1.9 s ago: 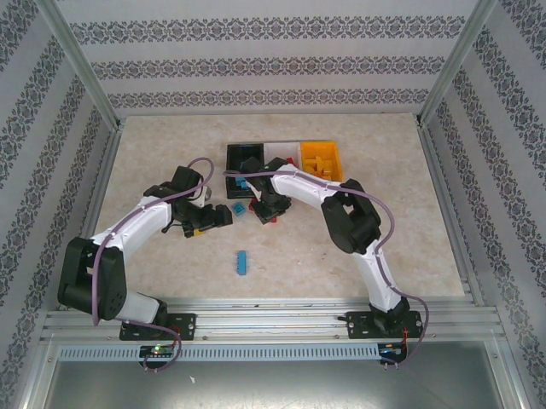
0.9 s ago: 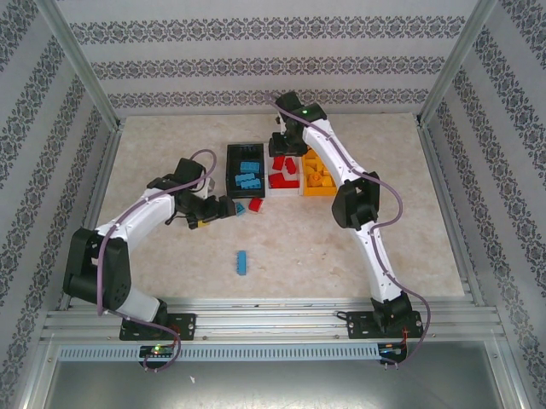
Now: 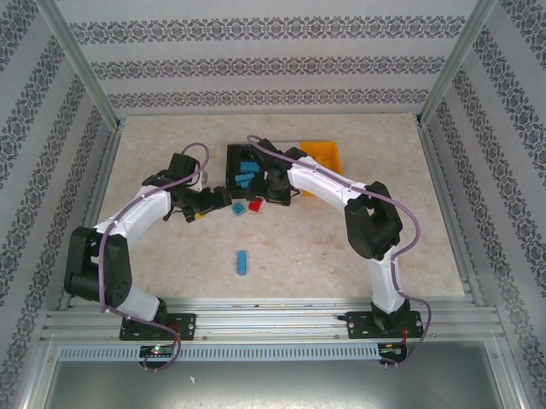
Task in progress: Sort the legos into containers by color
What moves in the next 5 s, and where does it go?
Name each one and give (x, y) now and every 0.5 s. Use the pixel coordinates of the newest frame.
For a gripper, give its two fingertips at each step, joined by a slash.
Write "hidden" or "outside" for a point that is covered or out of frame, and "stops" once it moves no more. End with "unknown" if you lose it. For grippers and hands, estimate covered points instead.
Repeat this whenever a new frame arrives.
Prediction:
red lego brick: (255, 204) (254, 205) (254, 205) (258, 205) (266, 200) (279, 186) (287, 173) stops
robot's left gripper: (206, 213)/(228, 204) (201, 217)/(223, 208) (200, 217)/(222, 207) (198, 224)/(220, 214) (198, 224)/(220, 214) (202, 224)/(224, 213) (210, 224)/(233, 217) (217, 230)/(242, 227) (215, 237)/(241, 231) (208, 245)/(236, 238) (211, 247)/(239, 245)
robot's right gripper: (254, 200)/(275, 203) (248, 205)/(269, 209) (246, 198)/(264, 200) (252, 203)/(269, 204) (259, 206)/(268, 206) (275, 204)/(284, 205) (279, 166)/(290, 168) (278, 166)/(298, 170) (284, 177)/(301, 184) (281, 185)/(298, 193) (272, 215)/(292, 220)

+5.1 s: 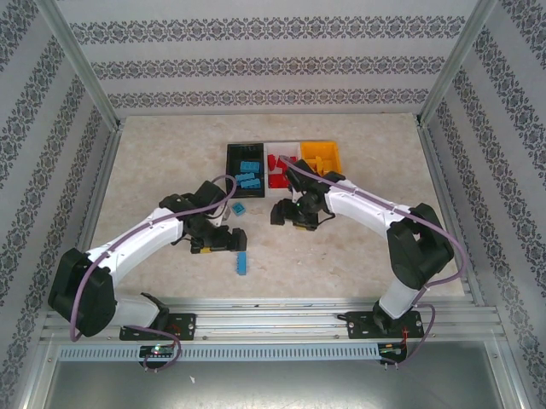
long blue lego brick: (241, 262) (241, 262) (242, 238) (242, 201) (241, 168) (241, 168) (238, 170) (238, 170) (239, 170) hidden hidden
robot's left gripper: (213, 250)/(241, 249) (230, 269)/(253, 272) (247, 264)/(254, 264) (241, 205)/(247, 205) (237, 166)/(243, 165) (236, 167)/(248, 165) (236, 170)/(253, 168) (222, 202)/(251, 199) (225, 215)/(252, 204) (230, 217)/(250, 208) (235, 211)/(246, 207)
robot's right gripper: (276, 223)/(297, 227) (282, 232)/(303, 234) (291, 229)/(310, 233) (293, 209)/(312, 216) (293, 205)/(310, 213) (298, 209)/(317, 216) (301, 214)/(320, 221) (298, 218)/(317, 225) (300, 223)/(318, 230) (302, 224)/(321, 231) (303, 225)/(322, 232)

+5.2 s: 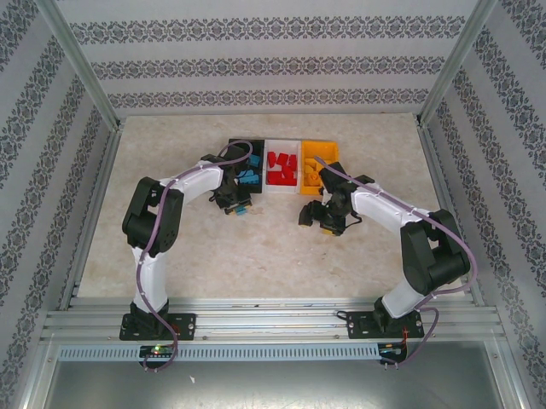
small blue lego brick: (240, 209) hidden hidden hidden hidden (245, 153) stops
robot's left gripper: (236, 211)/(244, 207) (229, 206)/(238, 203) (230, 162)/(239, 160) (239, 146)/(248, 145) (230, 149)/(245, 146) (223, 151)/(242, 147) (176, 186)/(201, 175) (160, 195)/(187, 179) (150, 204)/(179, 194) (145, 200)/(175, 192) (152, 198)/(181, 194)
robot's right gripper: (303, 225)/(322, 232) (300, 225)/(319, 231) (296, 223)/(316, 229) (309, 222)/(328, 230) (314, 228)/(333, 236) (304, 226)/(324, 233) (297, 223)/(316, 230) (324, 170)/(351, 177) (353, 170)/(384, 171) (350, 183)/(379, 182) (353, 180)/(381, 180)

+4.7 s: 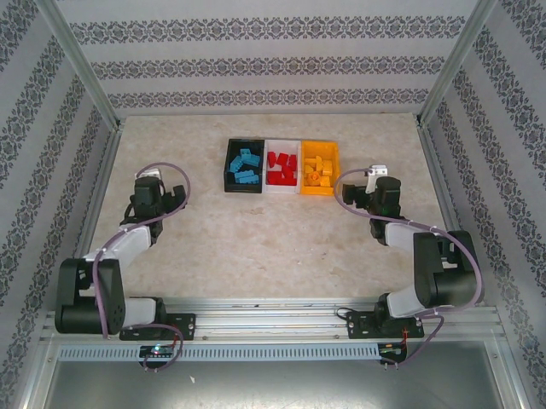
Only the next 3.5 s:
robot's left gripper: (146, 196)/(176, 190) (155, 192)/(184, 189) (159, 204)/(187, 203) (151, 202)/(181, 198) (148, 200)/(177, 196) (154, 184)/(183, 181) (157, 190)/(186, 188) (157, 190)/(186, 188)

